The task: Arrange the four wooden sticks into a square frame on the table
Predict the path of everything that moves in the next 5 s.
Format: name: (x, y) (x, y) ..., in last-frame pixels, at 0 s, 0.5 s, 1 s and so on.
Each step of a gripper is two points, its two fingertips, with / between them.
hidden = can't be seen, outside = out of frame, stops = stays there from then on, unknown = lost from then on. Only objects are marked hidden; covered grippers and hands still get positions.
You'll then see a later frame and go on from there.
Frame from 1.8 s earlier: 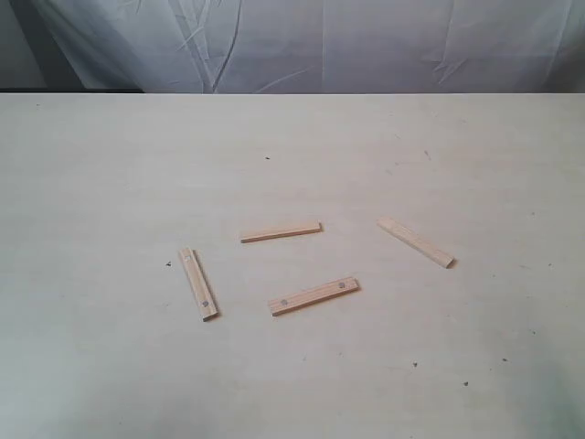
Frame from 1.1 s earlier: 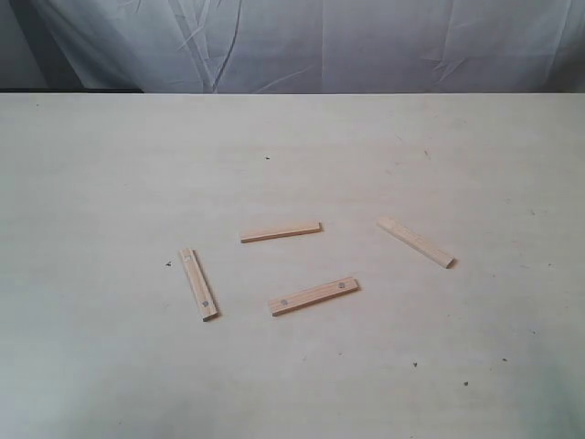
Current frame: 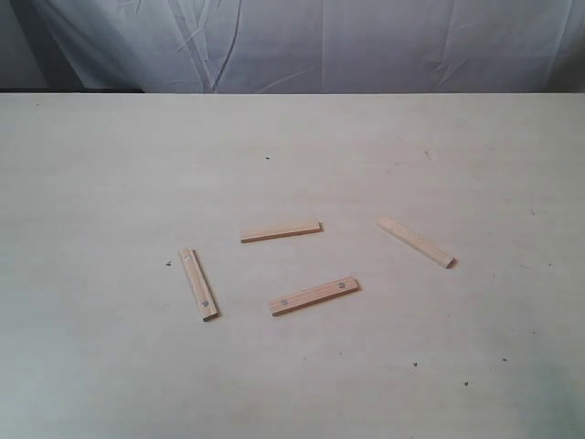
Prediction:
plain wooden stick: (281, 231) (281, 231) (281, 231) (281, 231) (294, 224) (308, 216) (326, 213) (363, 234) (336, 213) (308, 196) (299, 205)
plain wooden stick: (416, 242) (416, 242) (416, 242) (416, 242) (416, 242) (416, 242) (416, 242) (418, 239) (386, 217) (356, 199) (348, 202)
robot's left gripper: outside outside (105, 170)/(105, 170) (266, 199)/(266, 199) (282, 215)/(288, 235) (280, 227)/(284, 245) (338, 200)/(344, 213) (361, 231)/(369, 244) (347, 195)/(352, 209) (310, 192)/(314, 206) (296, 202)/(300, 215)

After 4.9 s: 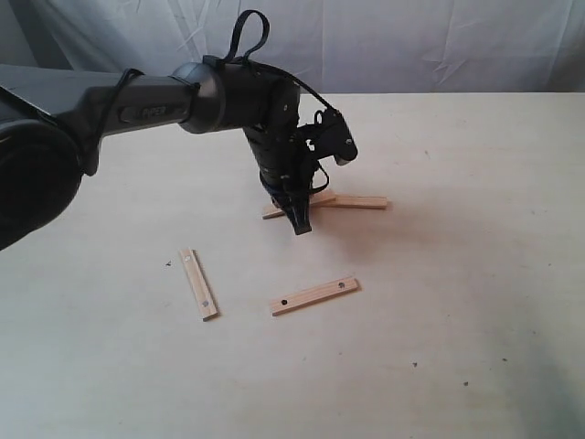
plain wooden stick: (299, 204) (299, 209) (298, 214) (298, 218) stops
plain wooden stick: (348, 201) (349, 206) (349, 210) (349, 213) (349, 213) (349, 213) (349, 213) (349, 213) (349, 213) (350, 212) (351, 219)
robot's left gripper: (296, 203)/(300, 216) (295, 203)/(299, 216) (295, 209)/(300, 225) (276, 170)/(287, 185) (213, 143)/(213, 143) (193, 185)/(193, 185) (200, 191)/(200, 191) (224, 189)/(225, 189) (281, 209)/(281, 209) (284, 204)/(284, 204) (281, 222)/(282, 222)
robot's right gripper: outside outside outside outside outside outside outside outside (415, 169)/(415, 169) (378, 194)/(378, 194) (377, 198)/(377, 198)

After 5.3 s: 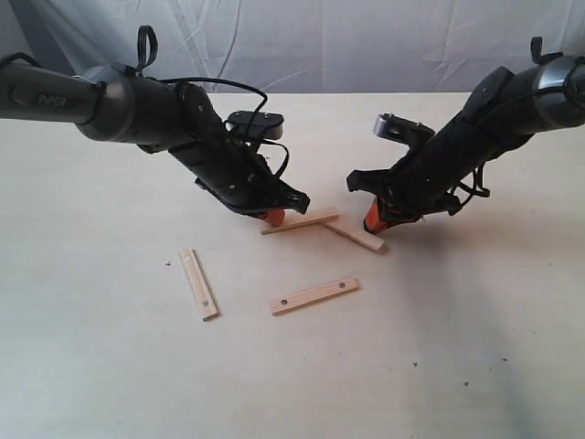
plain wooden stick: (351, 232) (332, 251) (332, 251) (332, 251) (332, 251) hidden hidden (334, 252) (334, 252) (327, 250) (325, 250)
wooden stick with two metal dots: (314, 296) (314, 296) (314, 296) (314, 296) (314, 296) (314, 296) (314, 296) (315, 304) (311, 265) (300, 264) (295, 266)
robot's left gripper: (282, 222)/(282, 222) (284, 222)/(285, 222) (279, 206)/(280, 207) (198, 137)/(198, 137) (96, 146)/(96, 146) (89, 189)/(89, 189) (89, 179)/(90, 179) (89, 178)/(90, 178) (90, 174)/(90, 174) stops
robot's right gripper: (365, 230)/(365, 230) (340, 250)/(340, 250) (358, 210)/(358, 210) (350, 220)/(350, 220) (283, 284)/(285, 276) (289, 285)/(291, 253) (309, 307)/(308, 278) (306, 318)/(303, 298) (299, 283)/(299, 266) (287, 278)/(287, 262) (281, 281)/(284, 250)

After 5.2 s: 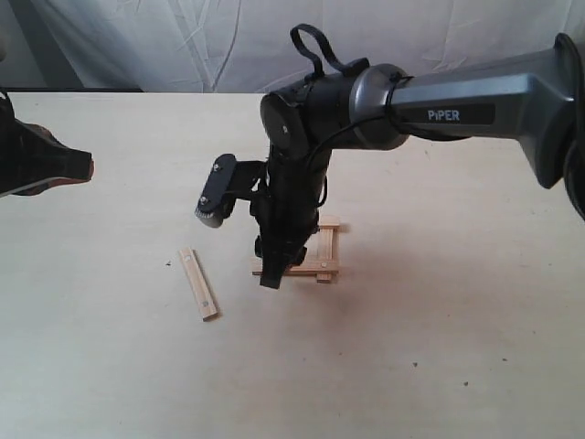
wooden stick with two metal dots: (198, 284) (198, 284) (198, 284) (202, 272) (239, 233) (266, 219) (269, 228) (268, 236) stops
robot's left gripper: (90, 171)/(90, 171) (3, 139)/(3, 139) outside (1, 135)/(1, 135) (1, 132)/(2, 132) (2, 131)/(3, 131) (5, 130)/(6, 130) (9, 129)/(10, 129) (63, 152)/(63, 152) (74, 171)/(75, 171) (1, 193)/(2, 193)
robot's right gripper: (274, 275)/(282, 243) (208, 259)/(237, 236) (179, 283)/(211, 261) (192, 284)/(208, 274) (236, 218)/(254, 214) (260, 221)/(277, 220) (261, 225)/(279, 225) (251, 221)/(286, 220) (291, 161)/(291, 161) (436, 152)/(437, 152) (573, 160)/(573, 160)

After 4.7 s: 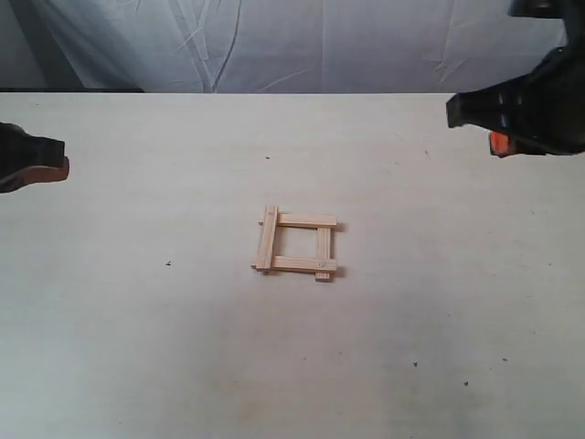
robot's left gripper: (67, 170)/(67, 170) outside outside outside outside outside outside outside outside outside outside
robot's right gripper: (495, 149)/(496, 149) outside outside outside outside outside outside outside stops

